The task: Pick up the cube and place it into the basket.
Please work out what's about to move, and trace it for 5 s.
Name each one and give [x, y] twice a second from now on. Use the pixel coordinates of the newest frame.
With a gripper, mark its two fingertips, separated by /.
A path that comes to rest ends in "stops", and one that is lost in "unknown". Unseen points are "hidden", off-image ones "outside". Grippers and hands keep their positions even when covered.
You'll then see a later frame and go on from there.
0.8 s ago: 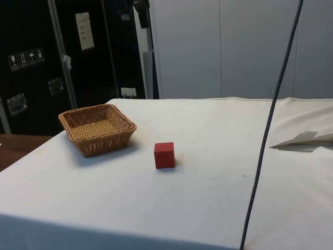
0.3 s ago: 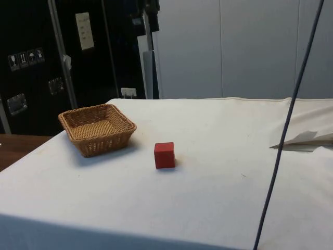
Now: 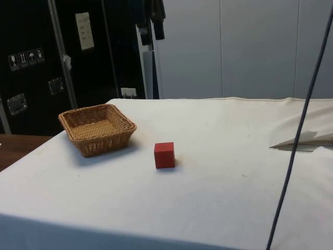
red cube: [164, 155] [164, 155] [164, 155] [164, 155] [164, 155] [164, 155] [164, 155] [164, 155] [164, 156] [162, 155] [151, 145]
black two-finger gripper: [147, 44]/[160, 39] [155, 69]/[166, 60] [156, 91]/[167, 80] [156, 112]/[167, 99] [155, 128]/[166, 113] [156, 139]/[165, 124] [158, 151]/[164, 134] [160, 161]/[164, 143] [161, 164]/[164, 149] [158, 163]/[162, 150] [147, 152]/[152, 140]

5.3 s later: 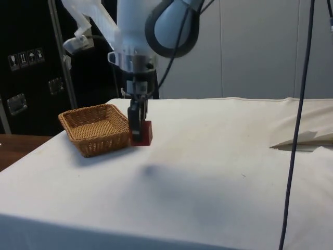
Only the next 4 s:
red cube: [141, 133] [122, 124] [106, 122] [99, 116] [94, 112] [93, 116] [93, 121] [92, 126] [87, 128]
black two-finger gripper: [137, 140]/[143, 129] [117, 131]/[125, 120] [101, 129]/[110, 117] [93, 122]/[102, 112] [89, 118]/[98, 108] stops

